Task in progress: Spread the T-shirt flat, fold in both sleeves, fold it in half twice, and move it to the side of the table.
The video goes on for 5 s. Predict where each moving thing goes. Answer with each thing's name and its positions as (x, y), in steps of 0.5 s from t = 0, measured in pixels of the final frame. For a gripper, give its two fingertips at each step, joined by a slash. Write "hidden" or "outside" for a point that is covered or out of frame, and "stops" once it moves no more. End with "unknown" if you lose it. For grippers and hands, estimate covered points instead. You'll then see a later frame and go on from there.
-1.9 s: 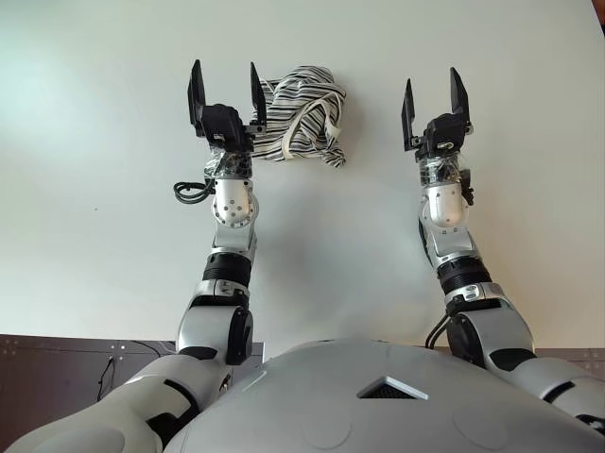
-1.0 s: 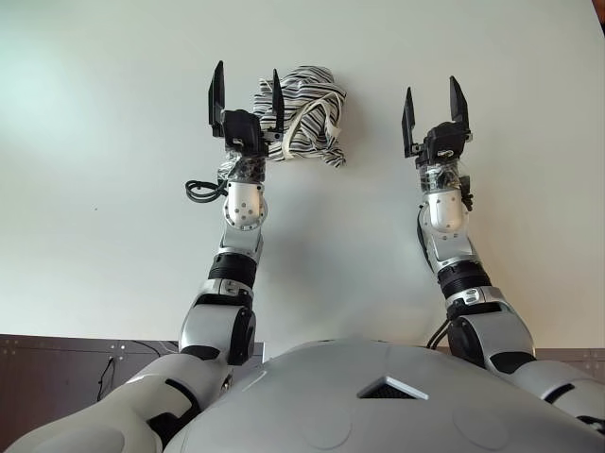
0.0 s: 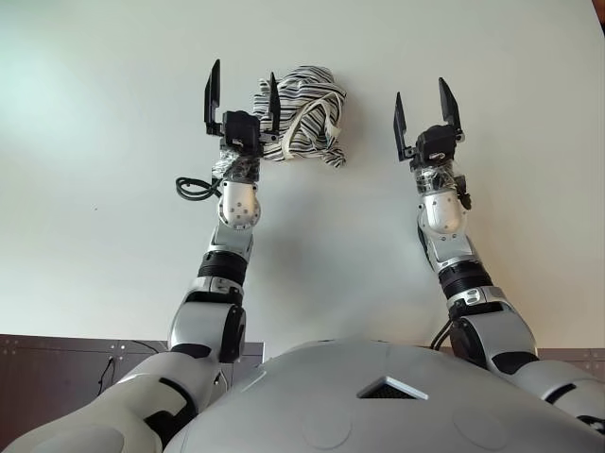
black and white striped T-shirt: (302, 117) (302, 119) (304, 148) (324, 183) (333, 186) (342, 182) (364, 193) (363, 193) (359, 188) (355, 185) (345, 189)
left gripper: (218, 59)/(272, 72) (254, 84)/(281, 114) (275, 128)/(285, 166) (291, 167)/(303, 204) (302, 176)/(319, 213) (296, 199)/(309, 237) (281, 189)/(291, 226) (279, 188)/(289, 226) (273, 184)/(285, 222) (255, 166)/(269, 204) (243, 150)/(259, 190)
right gripper: (440, 77)/(398, 92) (396, 77)/(358, 106) (368, 110)/(340, 148) (372, 201)/(360, 234) (376, 191)/(360, 216) (408, 142)/(403, 153) (454, 157)/(451, 164) (535, 130)/(506, 156) (495, 122)/(466, 155) (439, 141)/(423, 178) (462, 168)/(447, 210)

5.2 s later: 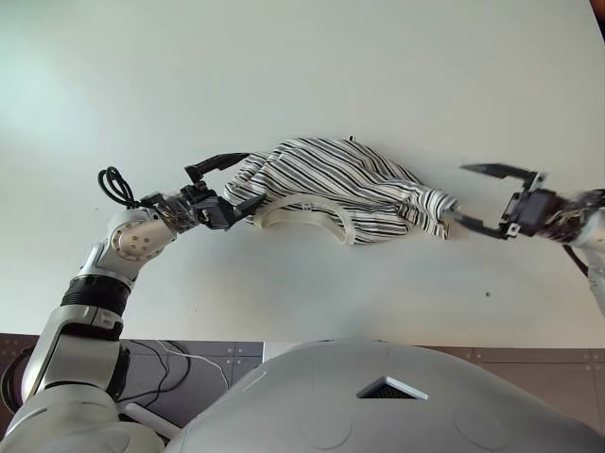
black and white striped T-shirt: (335, 191) (335, 191) (335, 191) (320, 197) (318, 198) (326, 202) (336, 205) (347, 207) (353, 209) stops
left gripper: (251, 154)/(267, 194) (328, 156)/(334, 202) (386, 160)/(386, 200) (367, 180)/(365, 217) (361, 182)/(363, 218) (351, 197)/(351, 235) (309, 206)/(312, 244) (268, 215)/(274, 253) (248, 222)/(253, 253) (259, 223)/(260, 240) (260, 217)/(258, 227)
right gripper: (459, 167)/(442, 211) (395, 98)/(377, 141) (389, 118)/(379, 154) (403, 113)/(393, 149) (403, 165)/(398, 201) (429, 109)/(413, 143) (428, 155)/(415, 189) (428, 201)/(418, 236) (426, 227)/(419, 259) (423, 222)/(417, 248) (427, 219)/(425, 237)

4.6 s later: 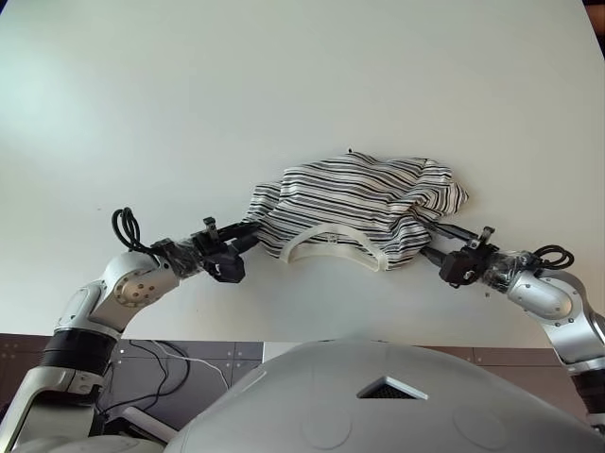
black and white striped T-shirt: (354, 209) (353, 206) (343, 146) (328, 48) (327, 14) (349, 14) (362, 42) (355, 93) (348, 145) (344, 176) (343, 177)
left gripper: (262, 224)/(261, 237) (260, 215)/(258, 225) outside outside outside outside outside outside outside (244, 198)/(261, 232) (236, 158)/(253, 188)
right gripper: (423, 221)/(417, 246) (428, 218)/(427, 235) outside outside outside outside outside outside outside (464, 214)/(448, 252) (485, 163)/(460, 198)

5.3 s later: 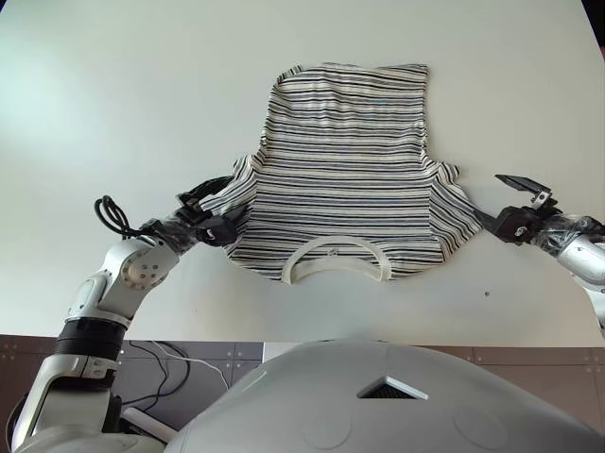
black and white striped T-shirt: (342, 181) (340, 207) (343, 219) (345, 232) (346, 234) (346, 232) (348, 225) (348, 220) (350, 199) (352, 178) (346, 164)
left gripper: (233, 176)/(249, 205) (252, 224)/(264, 254) (251, 137)/(263, 173) (250, 50)/(262, 92) (293, 65)/(298, 102) (294, 90)/(298, 122) (257, 57)/(270, 92) (231, 31)/(255, 66) (240, 19)/(265, 45) (249, 7)/(276, 25) (264, 44)/(284, 59)
right gripper: (494, 176)/(473, 209) (519, 131)/(481, 181) (433, 149)/(412, 193) (347, 166)/(343, 204) (356, 75)/(342, 119) (390, 60)/(373, 100) (411, 67)/(393, 102) (421, 50)/(397, 89) (413, 49)/(386, 89) (405, 48)/(376, 89) (428, 37)/(392, 79)

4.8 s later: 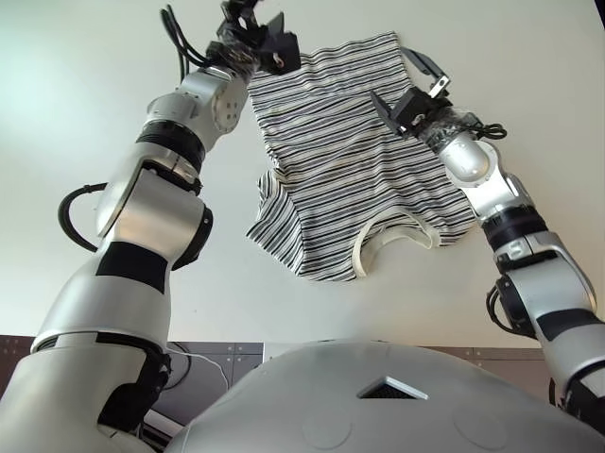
black and white striped T-shirt: (353, 165) (337, 163) (326, 164) (323, 167) (323, 167) (323, 167) (323, 167) (324, 167) (325, 167) stops
left gripper: (254, 0)/(283, 12) (277, 110)/(286, 130) (282, 161)/(283, 189) (238, 174)/(247, 204) (198, 207)/(207, 233) (190, 186)/(196, 208) (195, 185)/(200, 207) (206, 196)/(207, 207) (210, 200)/(208, 207) (234, 190)/(232, 197) (265, 191)/(262, 198)
right gripper: (400, 47)/(370, 90) (471, 21)/(425, 63) (466, 39)/(421, 80) (410, 83)/(377, 124) (435, 66)/(398, 109) (447, 67)/(408, 108) (450, 72)/(412, 111) (453, 75)/(415, 113) (455, 77)/(417, 114) stops

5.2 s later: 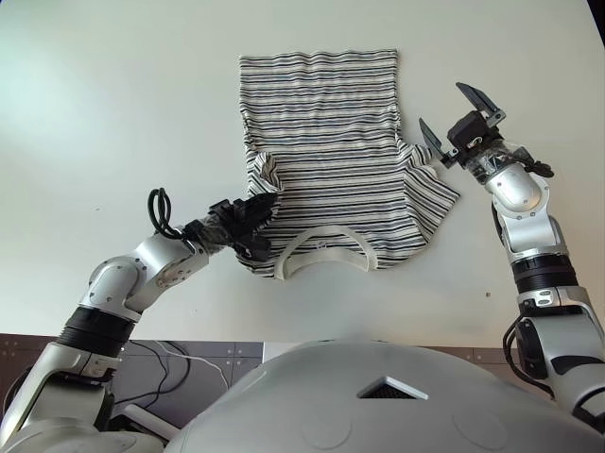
left gripper: (277, 194)/(274, 202) (267, 169)/(272, 194) (229, 132)/(247, 163) (208, 113)/(234, 146) (208, 109)/(235, 143) (218, 112)/(244, 146) (232, 119)/(255, 152) (248, 138)/(265, 169) (250, 142)/(265, 172) (224, 162)/(240, 195) (204, 219)/(215, 255)
right gripper: (456, 83)/(420, 118) (494, 76)/(448, 118) (457, 183)/(443, 219) (454, 177)/(445, 214) (455, 177)/(452, 199) (452, 176)/(453, 189) (447, 167)/(448, 177) (412, 176)/(415, 186) (378, 182)/(378, 196) (403, 181)/(398, 205) (445, 198)/(441, 227)

